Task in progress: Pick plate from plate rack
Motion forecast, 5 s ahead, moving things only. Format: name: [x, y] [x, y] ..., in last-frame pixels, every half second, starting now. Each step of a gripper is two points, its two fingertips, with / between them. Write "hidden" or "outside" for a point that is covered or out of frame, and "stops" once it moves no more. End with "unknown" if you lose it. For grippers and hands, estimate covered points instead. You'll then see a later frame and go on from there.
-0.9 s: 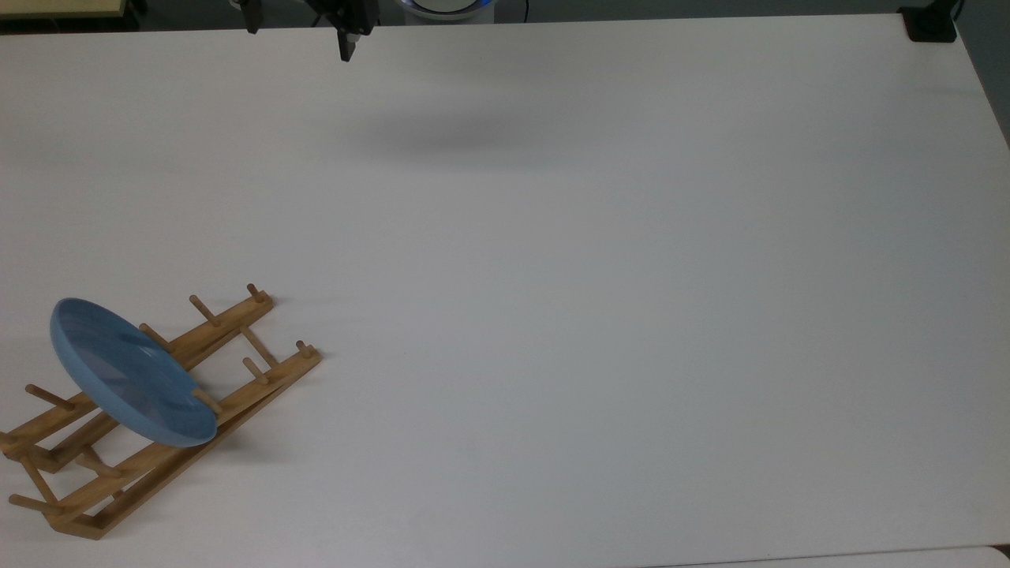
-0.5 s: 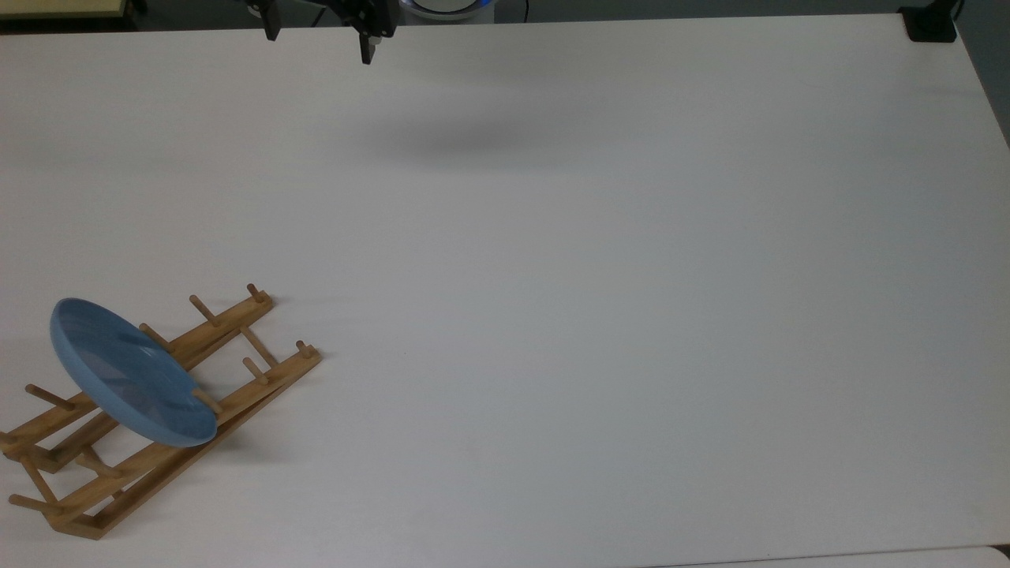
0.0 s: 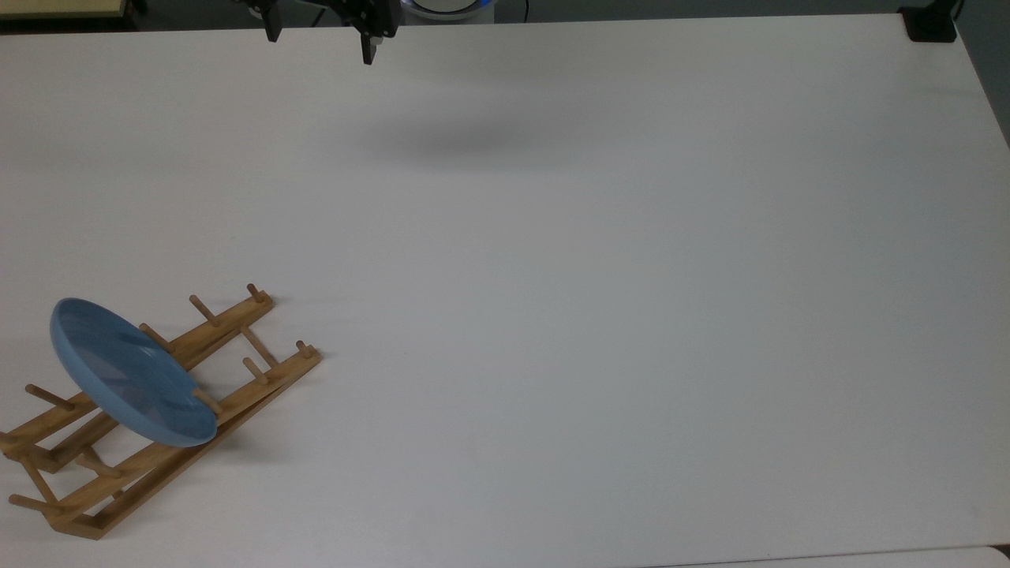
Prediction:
blue plate: [134, 372] [134, 372] [134, 372] [134, 372] [134, 372] [134, 372] [134, 372] [134, 372] [125, 374] [101, 352] [123, 300]
gripper: [279, 40]/[365, 60] [163, 102]/[249, 131] outside/[71, 240] outside/[51, 291] [3, 271]/[58, 295] [40, 285]/[93, 307] [61, 302]/[97, 316] [55, 308]/[78, 317] [58, 312]/[63, 315] [3, 286]/[7, 288] [31, 235]/[35, 236]

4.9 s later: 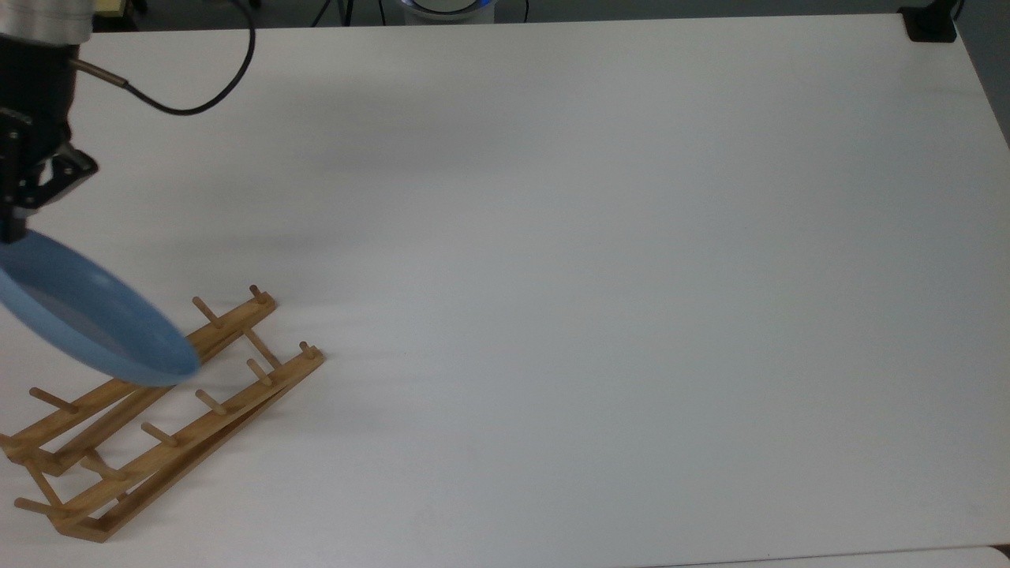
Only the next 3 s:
blue plate: [92, 306] [277, 270] [433, 169] [495, 149] [501, 155] stops
gripper: [3, 234]/[8, 236] [187, 229]/[191, 230] [349, 172]/[353, 171] [427, 174]/[430, 172] [430, 198]/[447, 188] [368, 131]/[444, 116] [296, 26]/[386, 33]

